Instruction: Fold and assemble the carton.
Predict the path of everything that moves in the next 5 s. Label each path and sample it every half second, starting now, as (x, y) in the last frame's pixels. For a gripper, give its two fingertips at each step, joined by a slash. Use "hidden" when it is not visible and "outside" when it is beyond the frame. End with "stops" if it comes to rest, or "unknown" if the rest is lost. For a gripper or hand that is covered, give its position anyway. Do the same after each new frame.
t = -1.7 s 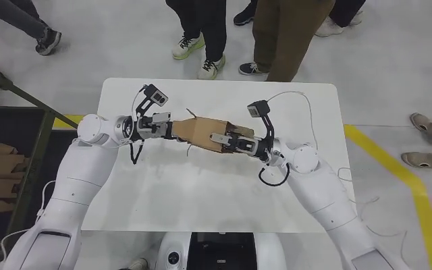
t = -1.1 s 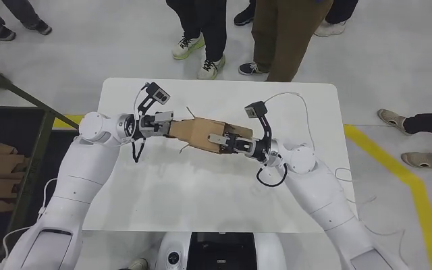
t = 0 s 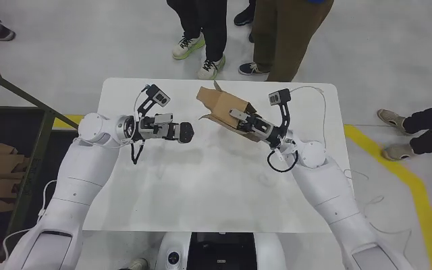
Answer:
brown cardboard carton: (227, 111) (223, 118) (218, 125) (213, 137) (210, 141) (210, 137) (213, 132) (216, 130) stops
robot's left gripper: (194, 133)/(171, 117) (194, 131)/(171, 114) (197, 133)/(176, 117) (189, 122)/(166, 107) (185, 114)/(161, 99) (191, 125)/(168, 108) (190, 123)/(169, 106) (185, 123)/(182, 118) (183, 122)/(189, 121) (184, 124)/(190, 121) (186, 127)/(192, 125)
robot's right gripper: (230, 111)/(230, 111) (217, 128)/(217, 128) (212, 132)/(212, 132) (214, 138)/(214, 138) (207, 149)/(207, 149) (211, 134)/(211, 134) (213, 133)/(213, 133) (216, 128)/(216, 128) (214, 130)/(214, 130) stops

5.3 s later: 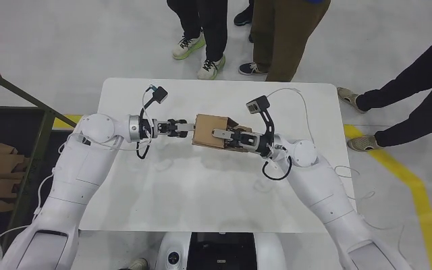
brown cardboard carton: (219, 133) (218, 134) (218, 134) (218, 134) (218, 134) (219, 133) (219, 133) (218, 133) (221, 132) (225, 131) (227, 128)
robot's left gripper: (188, 129)/(195, 128) (192, 130)/(199, 130) (194, 132)/(200, 132) (190, 131)/(196, 130) (193, 132)/(200, 133) (192, 132)/(198, 131) (191, 132)/(199, 132) (194, 133)/(201, 134) (182, 117)/(185, 123) (178, 106)/(184, 141) (185, 105)/(194, 145)
robot's right gripper: (212, 132)/(212, 132) (212, 133)/(211, 133) (212, 133)/(212, 133) (214, 131)/(214, 131) (212, 132)/(212, 132) (212, 131)/(212, 131) (211, 132)/(211, 132) (211, 133)/(211, 133) (216, 129)/(216, 129) (222, 126)/(222, 126) (222, 123)/(222, 123)

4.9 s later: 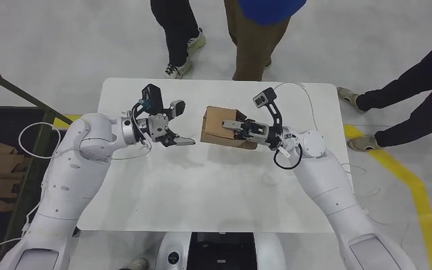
brown cardboard carton: (227, 128) (225, 129) (221, 135) (221, 135) (221, 134) (225, 135) (226, 140) stops
robot's left gripper: (185, 105)/(194, 145) (186, 109)/(196, 149) (199, 114)/(207, 158) (203, 115)/(209, 160) (206, 120)/(210, 154) (204, 120)/(209, 153) (206, 122)/(210, 152) (209, 122)/(212, 153) (206, 120)/(210, 152) (209, 123)/(212, 155) (206, 119)/(210, 154)
robot's right gripper: (222, 123)/(222, 123) (221, 124)/(221, 124) (215, 130)/(215, 131) (214, 130)/(214, 130) (212, 130)/(212, 130) (230, 122)/(211, 133) (226, 125)/(208, 137) (220, 126)/(204, 139) (225, 123)/(209, 136) (216, 128)/(203, 140) (217, 127)/(208, 135)

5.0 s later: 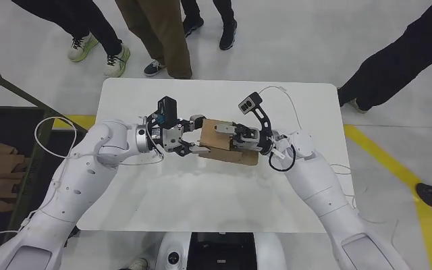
brown cardboard carton: (226, 142) (229, 138) (227, 140) (225, 143) (224, 143) (224, 143) (224, 142) (227, 142) (225, 140) (219, 130) (213, 123)
robot's left gripper: (206, 119)/(210, 154) (201, 117)/(206, 151) (188, 104)/(197, 144) (196, 106)/(206, 145) (190, 103)/(200, 140) (198, 116)/(204, 161) (209, 121)/(213, 167) (214, 125)/(216, 160) (212, 126)/(215, 154) (202, 117)/(207, 145) (195, 111)/(201, 134)
robot's right gripper: (217, 127)/(208, 135) (216, 129)/(215, 129) (213, 138)/(213, 138) (206, 140)/(206, 141) (212, 134)/(212, 134) (215, 132)/(215, 132) (208, 139)/(208, 139) (206, 138)/(206, 139) (213, 132)/(205, 139) (230, 122)/(219, 131) (239, 126)/(235, 128)

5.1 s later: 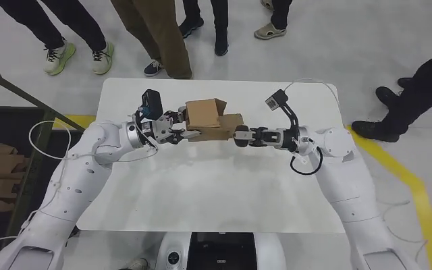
brown cardboard carton: (212, 122) (214, 123) (220, 134) (223, 134) (226, 132) (222, 135) (221, 134) (220, 133) (219, 131) (220, 131) (223, 134)
robot's left gripper: (195, 111)/(201, 133) (196, 112)/(202, 134) (204, 124)/(208, 145) (205, 124)/(210, 147) (197, 112)/(206, 158) (200, 112)/(209, 158) (203, 116)/(211, 153) (203, 118)/(210, 149) (200, 116)/(207, 143) (202, 117)/(208, 144) (206, 120)/(211, 148)
robot's right gripper: (234, 135)/(233, 135) (235, 128)/(235, 128) (227, 127)/(227, 128) (220, 133)/(220, 133) (222, 132)/(222, 132) (217, 136)/(217, 136) (215, 137)/(215, 137) (216, 134)/(216, 136) (230, 121)/(229, 124) (232, 126)/(232, 126) (218, 134)/(218, 134)

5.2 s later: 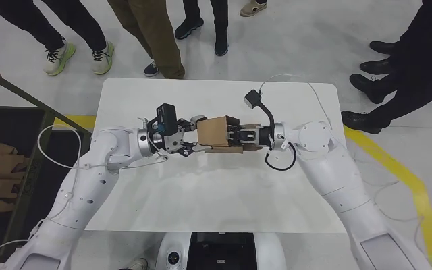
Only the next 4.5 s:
brown cardboard carton: (224, 135) (225, 136) (226, 138) (226, 138) (225, 138) (223, 134) (214, 126) (217, 129) (219, 132) (219, 133)
robot's left gripper: (207, 120)/(212, 149) (209, 120)/(214, 149) (209, 120)/(214, 149) (209, 122)/(213, 148) (209, 121)/(213, 148) (205, 118)/(211, 144) (196, 112)/(203, 136) (200, 115)/(206, 140) (201, 117)/(207, 142) (202, 118)/(208, 143)
robot's right gripper: (215, 136)/(215, 136) (207, 139)/(207, 139) (205, 139)/(205, 139) (211, 138)/(211, 138) (204, 142)/(204, 142) (216, 132)/(216, 132) (231, 137)/(231, 137) (223, 139)/(223, 139) (229, 127)/(229, 127) (227, 123)/(227, 123)

